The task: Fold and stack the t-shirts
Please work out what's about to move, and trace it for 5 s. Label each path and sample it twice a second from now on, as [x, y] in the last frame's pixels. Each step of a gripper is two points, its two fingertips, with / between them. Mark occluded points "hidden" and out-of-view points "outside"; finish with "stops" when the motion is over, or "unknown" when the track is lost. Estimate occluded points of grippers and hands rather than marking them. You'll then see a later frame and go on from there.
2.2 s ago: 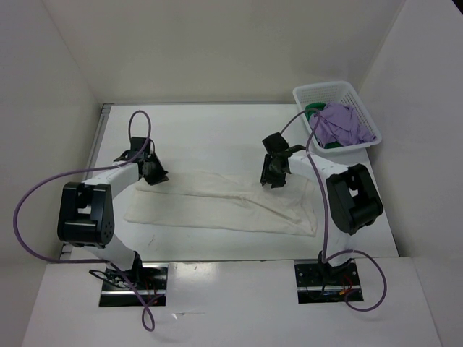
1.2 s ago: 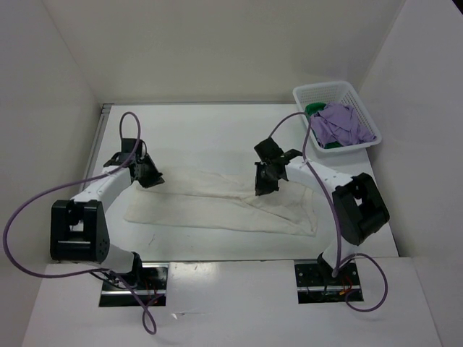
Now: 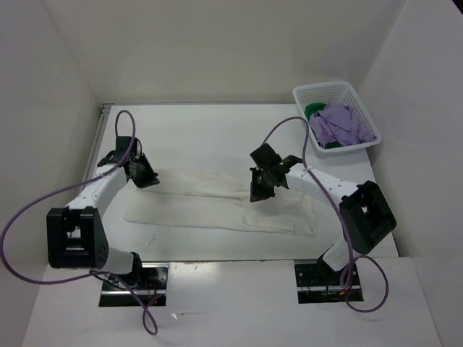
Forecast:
white t-shirt: [225, 201] [225, 201] [224, 200] [224, 200] [224, 200] [224, 201] [224, 201] [224, 202] [224, 202] [224, 202] [205, 187]
robot's left gripper: [159, 182]/[159, 182] [166, 177]/[166, 177] [160, 188]/[160, 188] [158, 188]/[158, 188] [166, 174]/[166, 174] [167, 177]/[167, 177] [159, 176]/[159, 176] [167, 181]/[167, 181] [151, 184]/[151, 184] [153, 158]/[154, 157] [186, 162]/[186, 162]
robot's right gripper: [251, 200]/[251, 200] [236, 185]/[236, 185] [229, 175]/[229, 175] [204, 180]/[204, 180] [189, 190]/[189, 190] [188, 202]/[188, 202] [187, 210]/[187, 210] [242, 170]/[242, 170] [283, 179]/[283, 179] [277, 176]/[277, 176] [266, 194]/[266, 194]

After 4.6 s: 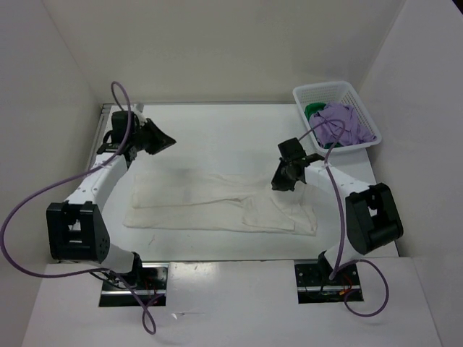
white t-shirt: [224, 202] [199, 182] [184, 170] [183, 170] [190, 171] [221, 175] [227, 176] [227, 176] [229, 168] [232, 160] [233, 152]
robot's left gripper: [174, 142]/[174, 142] [184, 161]/[184, 161] [181, 161]/[182, 161] [174, 162]/[176, 161] [173, 168]/[175, 167] [187, 183]/[192, 180] [186, 222]/[195, 219] [184, 238]/[194, 233] [192, 237]/[192, 237] [195, 188]/[195, 188] [206, 155]/[206, 155]
robot's right gripper: [273, 188]/[273, 188] [245, 163]/[245, 163] [213, 141]/[220, 144] [194, 193]/[202, 195] [187, 194]/[187, 194] [246, 189]/[252, 192] [250, 227]/[259, 232] [245, 244]/[251, 248] [248, 247]/[248, 247] [257, 200]/[257, 200] [262, 165]/[262, 165]

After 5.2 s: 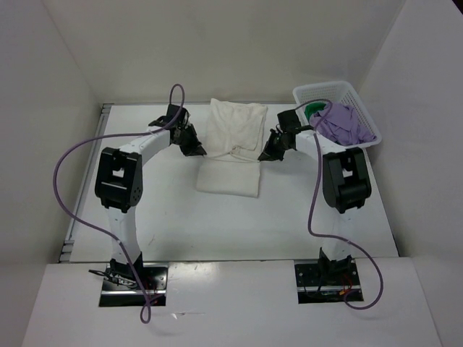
white t-shirt: [233, 148] [234, 147] [234, 147] [232, 156] [232, 157] [232, 157] [231, 167] [230, 178] [232, 170] [232, 160] [232, 153]
robot's left gripper: [205, 154]/[205, 154] [201, 145]/[204, 143] [211, 183]/[213, 182] [201, 200]/[207, 197] [195, 203]/[202, 199] [200, 200]/[200, 200] [197, 199]/[197, 199] [190, 225]/[190, 225] [207, 148]/[207, 148] [208, 134]/[208, 134] [206, 124]/[212, 119]
robot's right gripper: [260, 159]/[260, 159] [261, 150]/[264, 151] [242, 172]/[242, 172] [247, 196]/[247, 196] [256, 198]/[263, 202] [258, 206]/[260, 207] [257, 210]/[257, 210] [259, 233]/[259, 233] [269, 154]/[269, 154] [262, 137]/[262, 137] [263, 130]/[264, 131]

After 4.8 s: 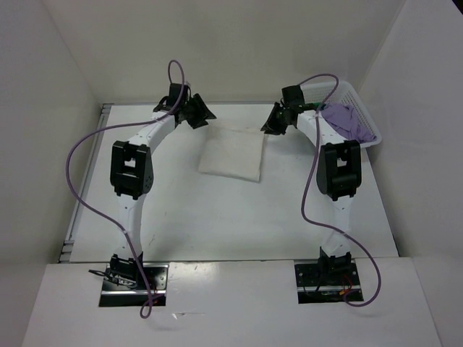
white t-shirt: [232, 153] [231, 154] [224, 158] [222, 159] [206, 155] [157, 142] [132, 149] [131, 151] [129, 151] [123, 146] [121, 147]
robot's left gripper: [208, 123]/[215, 118] [216, 153]/[222, 150] [203, 184]/[213, 177] [190, 166]/[199, 160] [199, 155]/[199, 155] [130, 144]/[130, 144] [106, 166]/[107, 161] [120, 152]/[120, 152] [161, 164]/[161, 164] [153, 133]/[153, 133] [161, 130]/[168, 124]
robot's right gripper: [262, 130]/[265, 132] [248, 152]/[248, 152] [241, 155]/[241, 155] [240, 140]/[245, 142] [249, 152]/[256, 154] [250, 162]/[257, 164] [250, 171]/[257, 174] [253, 176]/[254, 177] [254, 176]/[254, 176] [256, 174]/[256, 174] [264, 152]/[264, 152]

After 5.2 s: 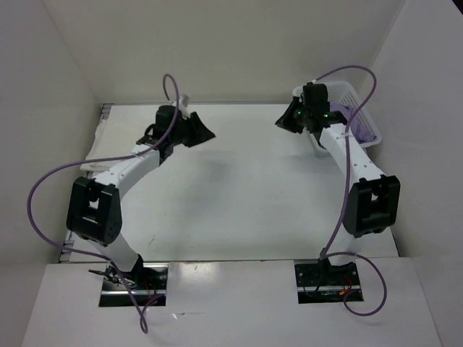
purple t-shirt: [340, 126] [340, 126] [340, 126] [342, 122] [322, 132] [282, 159] [241, 185] [238, 185] [238, 174] [225, 143] [210, 153]
robot's left gripper: [207, 138]/[213, 135] [214, 187]/[221, 185] [215, 184]/[223, 183] [215, 182]/[223, 180] [204, 146]/[209, 141] [158, 145]/[162, 137] [160, 173]/[172, 165] [161, 207]/[176, 197] [178, 190]/[178, 190] [163, 103]/[163, 103] [133, 88]/[133, 88]
robot's right gripper: [278, 123]/[279, 124] [329, 120]/[340, 129] [320, 125]/[328, 130] [321, 125]/[321, 125] [284, 21]/[284, 21] [264, 62]/[264, 62] [269, 126]/[269, 126] [275, 118]/[275, 118] [279, 126]/[279, 126] [276, 110]/[276, 110] [284, 107]/[284, 107]

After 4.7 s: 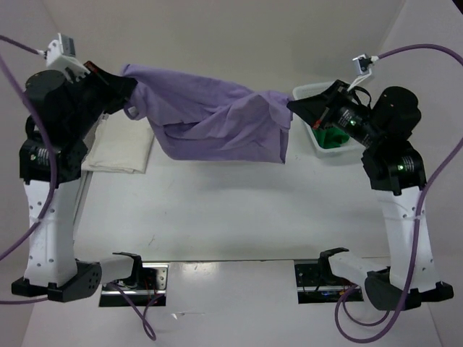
purple t-shirt: [213, 120] [207, 182] [211, 189] [212, 189] [223, 164] [224, 160] [224, 160] [224, 160] [224, 159] [226, 158] [231, 137]
robot's left gripper: [135, 79]/[135, 79] [168, 125]/[170, 123] [156, 143]/[173, 132] [195, 188]/[197, 187] [209, 149]/[211, 148] [174, 162]/[177, 159] [156, 211]/[162, 203] [161, 212]/[161, 212] [161, 195]/[161, 195] [167, 189]/[167, 189] [158, 123]/[158, 123]
robot's right gripper: [288, 102]/[288, 102] [273, 133]/[273, 133] [281, 140]/[281, 141] [277, 184]/[277, 184] [275, 173]/[275, 173] [277, 147]/[281, 150] [283, 181]/[287, 185] [286, 184]/[293, 190] [296, 190]/[302, 196] [297, 191]/[299, 193] [298, 148]/[298, 148]

